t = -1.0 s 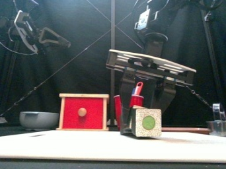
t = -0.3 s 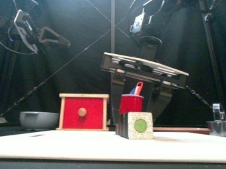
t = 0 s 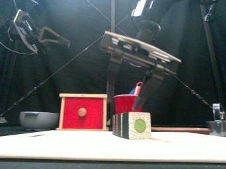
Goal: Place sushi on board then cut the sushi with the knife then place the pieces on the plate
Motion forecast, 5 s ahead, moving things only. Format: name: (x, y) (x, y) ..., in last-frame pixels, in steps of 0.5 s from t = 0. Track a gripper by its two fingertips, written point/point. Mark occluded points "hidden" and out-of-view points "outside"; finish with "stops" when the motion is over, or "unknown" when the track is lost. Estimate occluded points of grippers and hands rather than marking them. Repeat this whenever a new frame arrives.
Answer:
left gripper: (70, 44)/(68, 46) (69, 46)/(67, 48) (69, 46)/(67, 48) (69, 47)/(67, 49) (69, 48)/(68, 50) (70, 48)/(68, 50) (70, 49)/(68, 51) (70, 49)/(68, 51) stops
right gripper: (109, 103)/(135, 109) (132, 68)/(147, 77) (146, 61)/(153, 68) (145, 72)/(150, 78) (142, 77)/(147, 83) (139, 83)/(143, 88) (138, 86)/(142, 91) (137, 84)/(141, 90) (138, 86)/(142, 92) (141, 90)/(142, 93) (141, 90)/(142, 93)

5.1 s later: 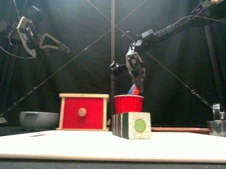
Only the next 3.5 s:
left gripper: (69, 51)/(67, 53) (69, 52)/(67, 54) (68, 53)/(66, 54) (68, 53)/(66, 55) (68, 53)/(66, 55) (68, 54)/(66, 56) (67, 55)/(66, 57) (67, 56)/(65, 58)
right gripper: (141, 90)/(142, 93) (142, 92)/(143, 94) (143, 94)/(144, 95) (143, 92)/(145, 94) (142, 87)/(145, 92) (140, 84)/(144, 90) (137, 85)/(142, 90) (136, 85)/(141, 90)

